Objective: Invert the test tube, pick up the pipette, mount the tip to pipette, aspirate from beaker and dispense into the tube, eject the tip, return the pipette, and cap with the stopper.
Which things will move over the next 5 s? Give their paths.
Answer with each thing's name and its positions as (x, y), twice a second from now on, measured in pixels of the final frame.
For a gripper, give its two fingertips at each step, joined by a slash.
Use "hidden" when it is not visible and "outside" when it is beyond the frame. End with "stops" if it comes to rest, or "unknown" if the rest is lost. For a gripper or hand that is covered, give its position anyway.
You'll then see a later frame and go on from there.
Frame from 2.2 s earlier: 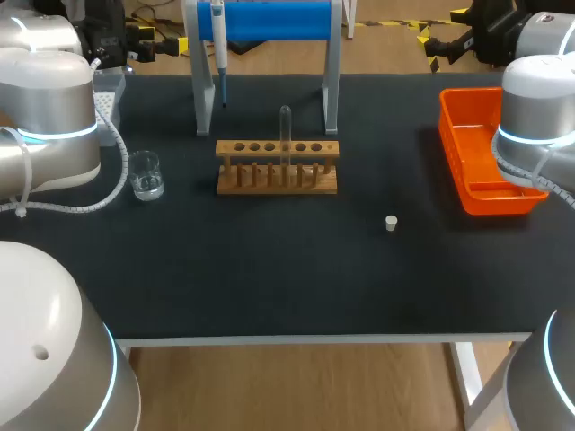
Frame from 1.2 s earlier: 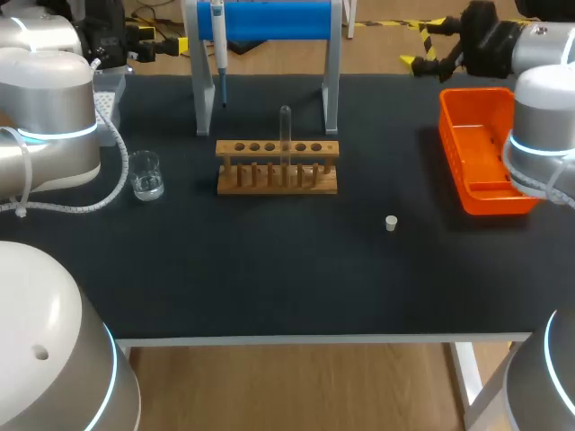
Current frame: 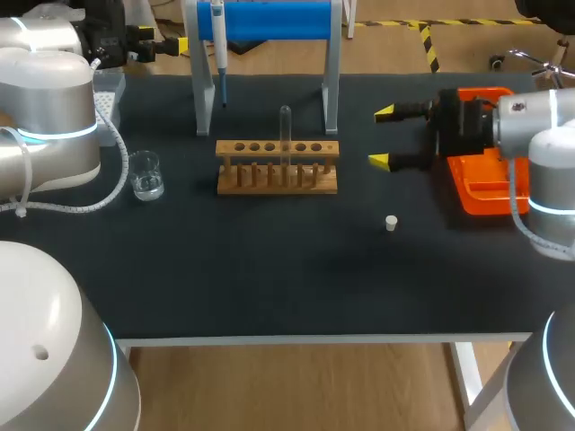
robot's left gripper: (155, 32)/(184, 41) (171, 37)/(198, 49) (200, 74)/(225, 98) (206, 108)/(232, 132) stops
robot's right gripper: (367, 158)/(371, 121) (363, 158)/(368, 121) (363, 158)/(368, 121) (363, 158)/(368, 121) (363, 158)/(368, 121) (359, 156)/(363, 118) (324, 144)/(322, 109) (299, 137)/(296, 106) (284, 139)/(281, 109) (277, 139)/(274, 109) (273, 135)/(272, 114)

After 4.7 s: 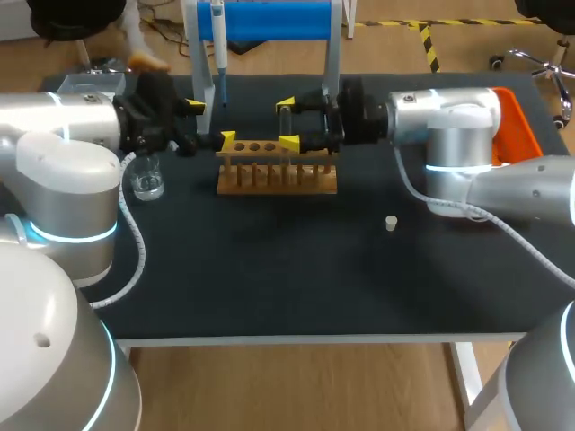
clear glass test tube: (285, 145) (285, 145) (285, 144) (285, 140) (285, 133) (285, 126) (284, 121) (287, 117) (290, 114) (292, 113) (295, 111)
robot's right gripper: (276, 140)/(273, 110) (272, 131)/(271, 118) (272, 127)/(271, 120) (272, 124)/(271, 117) (271, 115)/(270, 109) (270, 106)/(270, 100) (271, 100)/(271, 93) (272, 93)/(273, 87) (279, 90)/(279, 84) (279, 89)/(279, 84) (279, 82)/(280, 81)

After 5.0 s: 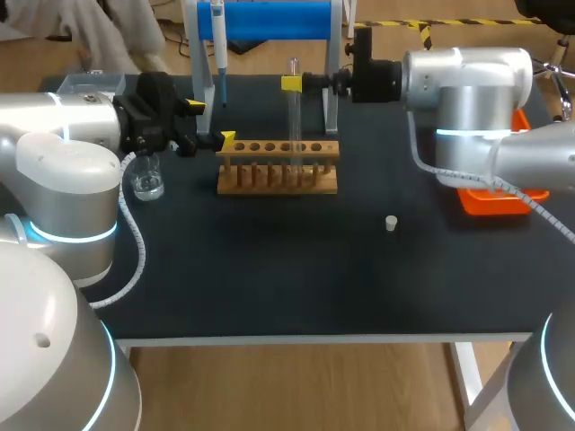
clear glass test tube: (295, 111) (299, 113) (303, 113) (309, 113) (314, 114) stops
robot's left gripper: (206, 109)/(232, 133) (206, 109)/(232, 133) (206, 109)/(232, 133) (206, 109)/(232, 133) (206, 109)/(232, 133) (206, 109)/(232, 133) (214, 97)/(238, 129) (235, 91)/(250, 138) (237, 95)/(248, 145) (269, 99)/(267, 149) (294, 101)/(288, 145)
robot's right gripper: (279, 82)/(280, 81) (282, 87)/(284, 91) (285, 80)/(287, 88) (290, 80)/(290, 88) (294, 81)/(293, 90) stops

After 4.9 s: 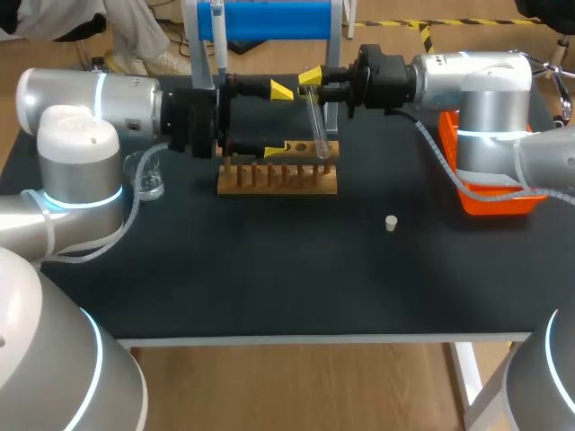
robot's left gripper: (293, 101)/(287, 145) (294, 101)/(288, 145) (316, 111)/(305, 145) (324, 120)/(317, 154) (333, 114)/(325, 150) (333, 116)/(327, 151) (334, 119)/(328, 148) (332, 123)/(327, 146) (333, 122)/(328, 146) (331, 129)/(329, 138) (331, 129)/(329, 137)

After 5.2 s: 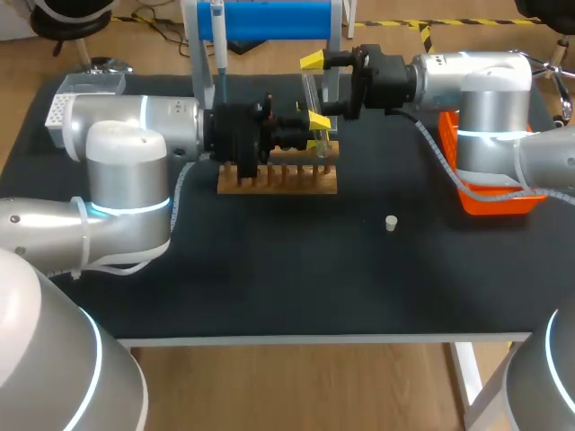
clear glass test tube: (315, 113) (315, 113) (315, 113) (315, 113) (315, 113) (315, 113) (315, 113) (315, 113) (314, 112) (310, 109) (312, 87)
robot's left gripper: (331, 129)/(329, 137) (331, 129)/(329, 137) (330, 129)/(329, 137) (331, 129)/(329, 137) (331, 129)/(329, 137) (330, 129)/(329, 137) (330, 129)/(329, 137) (330, 129)/(329, 137) (330, 129)/(329, 137) (327, 121)/(326, 130) (322, 81)/(322, 93)
robot's right gripper: (297, 66)/(293, 103) (327, 63)/(321, 87) (327, 72)/(323, 74) (336, 101)/(337, 90) (336, 133)/(347, 114) (331, 163)/(345, 137) (322, 173)/(335, 145) (315, 170)/(328, 143) stops

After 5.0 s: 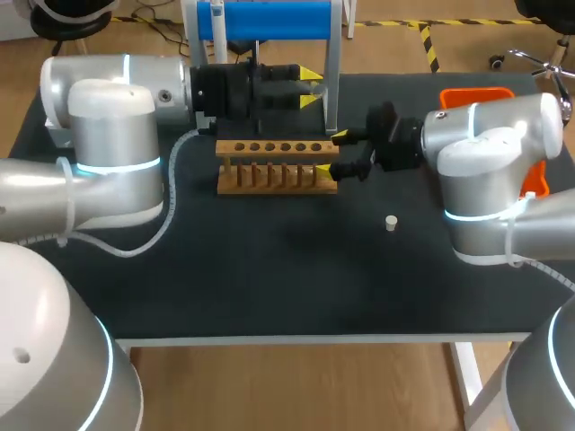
clear glass test tube: (312, 87) (313, 110) (313, 120) (308, 121) (292, 120) (279, 114) (279, 103) (281, 103) (284, 107) (286, 110) (285, 115)
robot's left gripper: (322, 81)/(322, 93) (322, 103)/(323, 115) (322, 114)/(323, 125) (322, 114)/(322, 125) (307, 97)/(310, 107) (282, 94)/(286, 101) (282, 76)/(286, 83) (291, 75)/(293, 81) (293, 81)/(295, 87) (294, 83)/(296, 90) (293, 88)/(295, 95)

